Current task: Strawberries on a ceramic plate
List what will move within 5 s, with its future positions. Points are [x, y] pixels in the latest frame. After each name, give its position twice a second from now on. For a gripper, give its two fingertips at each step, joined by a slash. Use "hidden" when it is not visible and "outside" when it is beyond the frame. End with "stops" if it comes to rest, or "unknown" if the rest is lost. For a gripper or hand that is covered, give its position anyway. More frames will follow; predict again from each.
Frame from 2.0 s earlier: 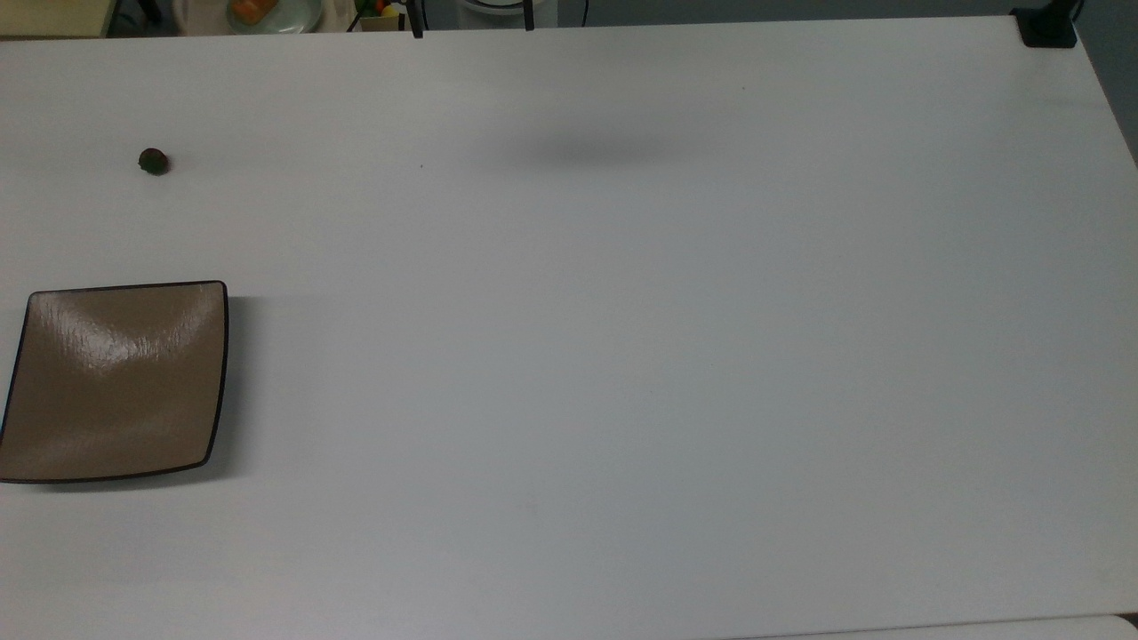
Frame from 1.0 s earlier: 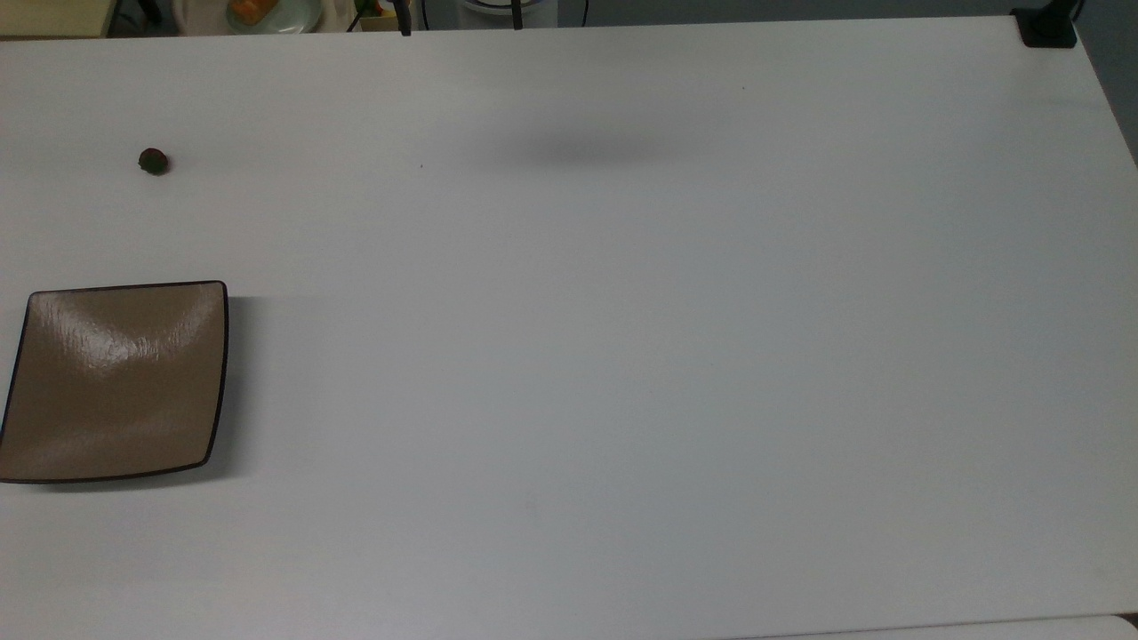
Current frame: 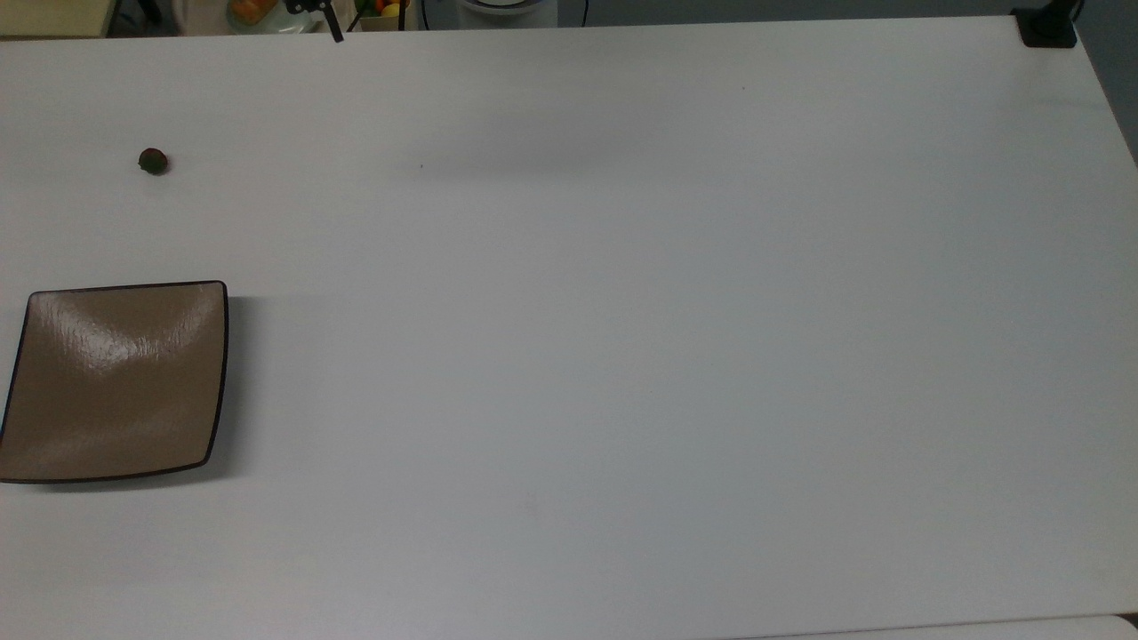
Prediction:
strawberry: [155, 162] [155, 162] [155, 162] [155, 162] [155, 162] [155, 162] [155, 162] [155, 162] [155, 162] [153, 160] [130, 162]
gripper: [337, 35]/outside [311, 31]/outside [270, 30]/outside [177, 40]/[266, 11] [126, 73]/[211, 57] [117, 111]/[197, 96] [111, 139]/[188, 126] [107, 156]/[182, 144] [127, 166]/[186, 155] [145, 166]/[169, 162] [117, 167]/[143, 163]

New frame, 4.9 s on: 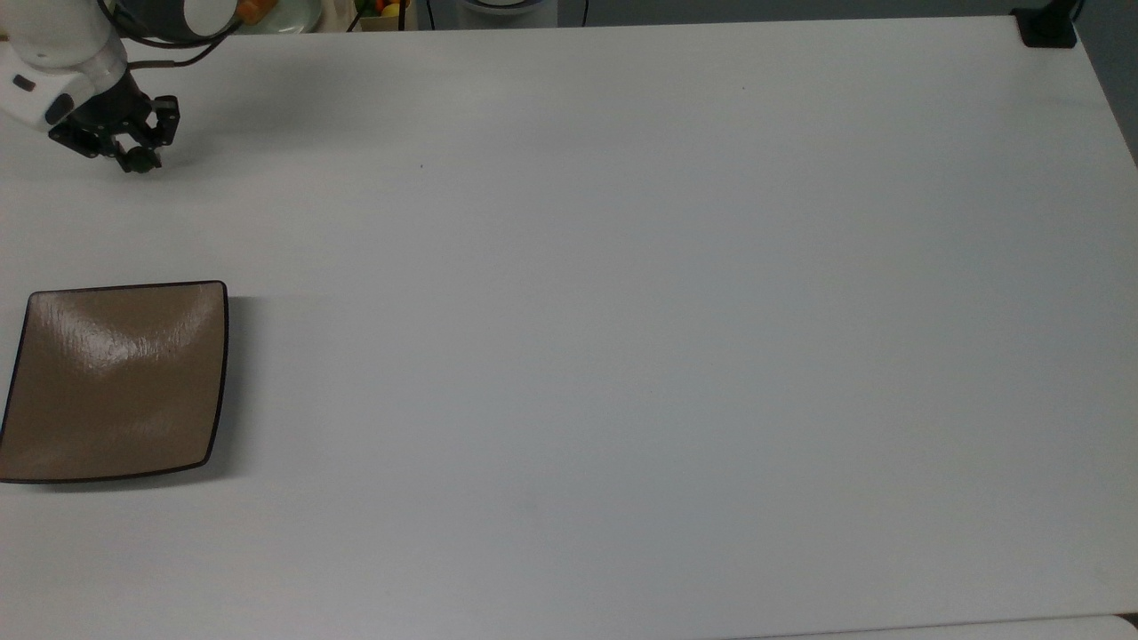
strawberry: [140, 160] [104, 168] [85, 209] [88, 297] [103, 358] [124, 363] [141, 361] stops
gripper: [130, 167]/[155, 163] [92, 176]/[120, 174] [77, 214]/[106, 214] [85, 309]/[113, 314] [91, 365]/[117, 372] [103, 379]/[136, 388] [74, 367]/[156, 387] [94, 319]/[181, 331] [160, 130]/[250, 121] outside outside

